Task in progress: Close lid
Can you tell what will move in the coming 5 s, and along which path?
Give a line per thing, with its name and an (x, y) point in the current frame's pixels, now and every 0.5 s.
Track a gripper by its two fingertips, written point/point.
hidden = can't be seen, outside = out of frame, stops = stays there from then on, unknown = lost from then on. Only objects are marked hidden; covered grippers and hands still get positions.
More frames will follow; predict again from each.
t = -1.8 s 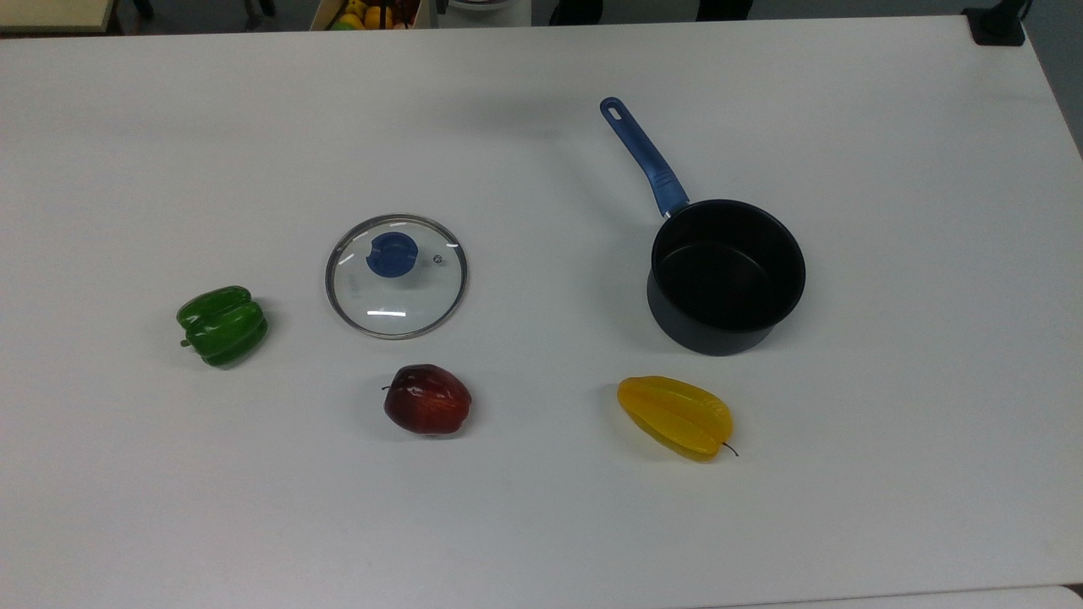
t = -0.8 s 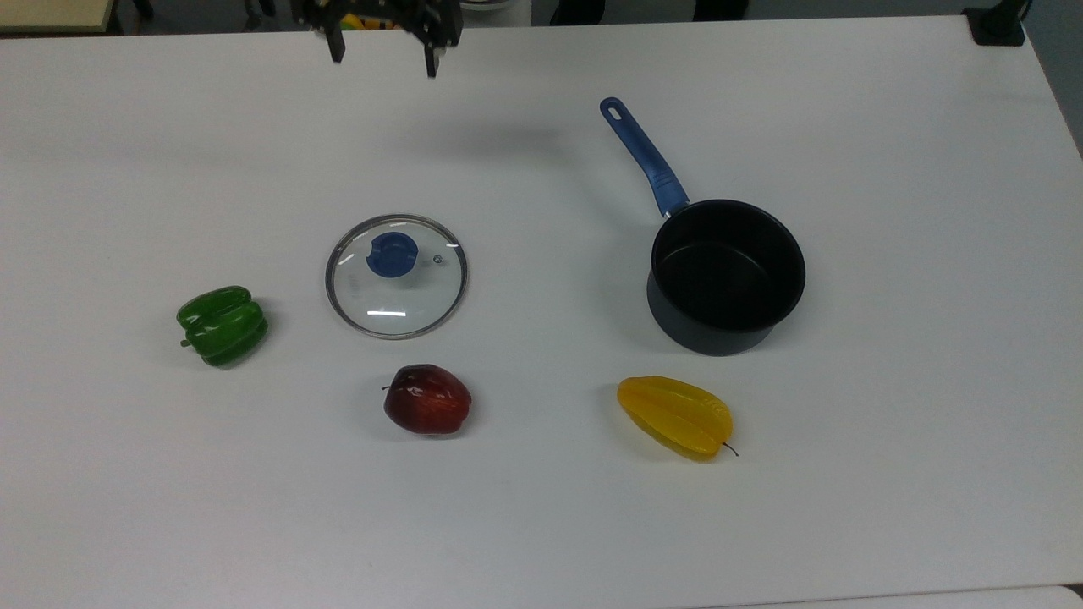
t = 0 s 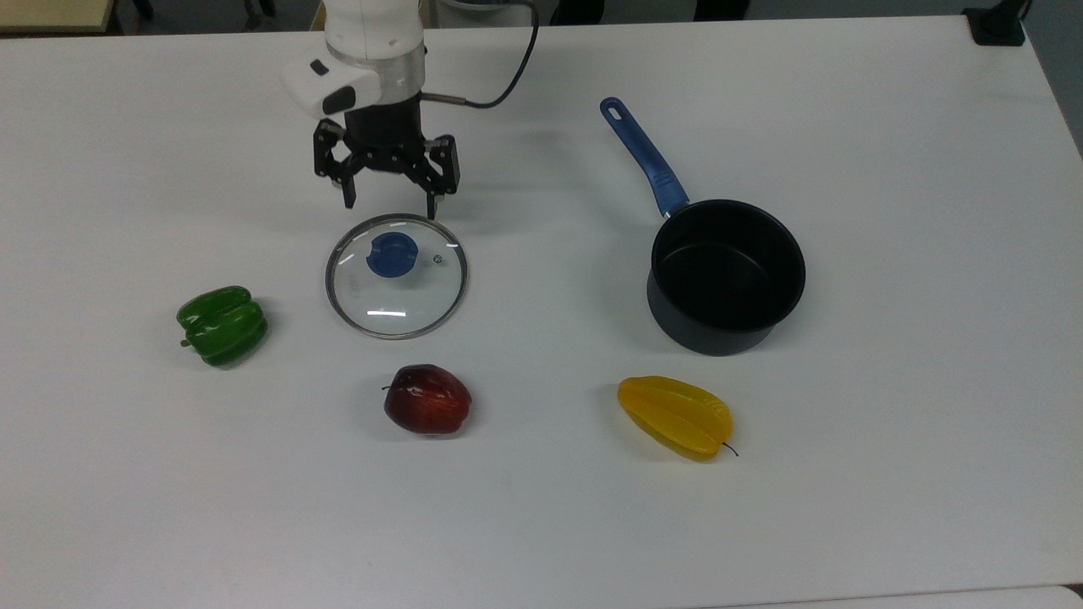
glass lid with blue knob: (396, 276) (396, 276) (393, 276) (393, 276) (393, 276) (393, 276) (391, 276) (390, 274) (476, 264) (612, 251) (698, 253)
gripper: (354, 205)/(429, 215) (349, 246)/(421, 256) (357, 252)/(417, 263) (359, 257)/(414, 267) (360, 255)/(419, 266) (364, 253)/(420, 263) (366, 255)/(416, 264) (363, 255)/(410, 263) (432, 246)/(483, 254) (597, 223)/(653, 222) (685, 236)/(736, 231)

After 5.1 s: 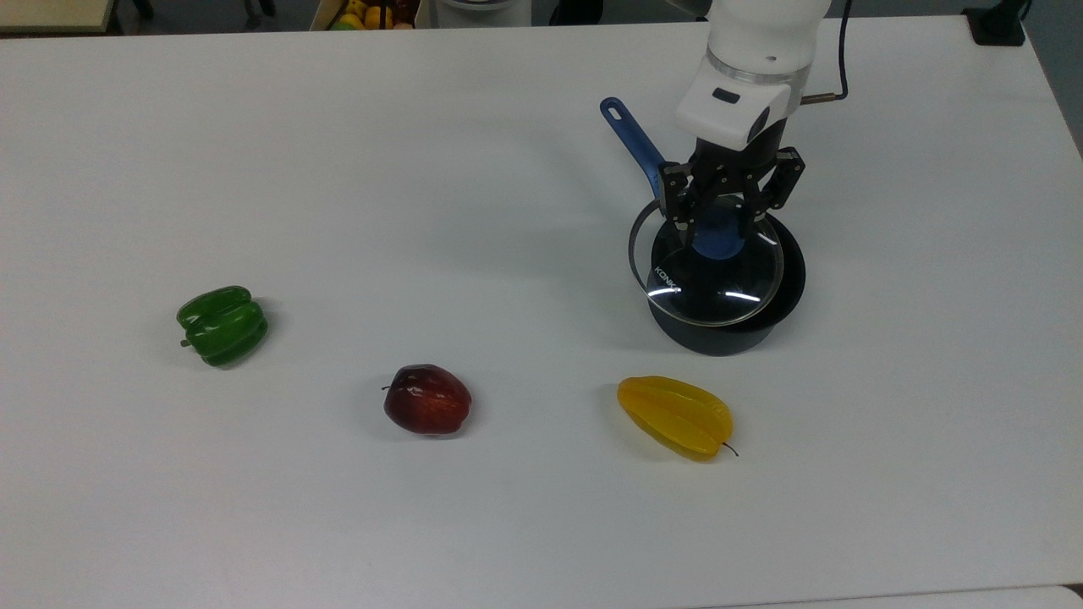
glass lid with blue knob: (706, 259) (722, 257) (732, 256) (740, 264) (738, 267) (738, 267) (730, 268) (726, 263) stops
gripper: (691, 241)/(741, 235) (705, 242)/(755, 236) (719, 239)/(769, 233) (727, 249)/(778, 242) (725, 251)/(775, 244) (725, 251)/(775, 244) (717, 251)/(767, 246) (712, 243)/(762, 239) (709, 239)/(764, 236) (694, 224)/(775, 223) (503, 158)/(593, 159)

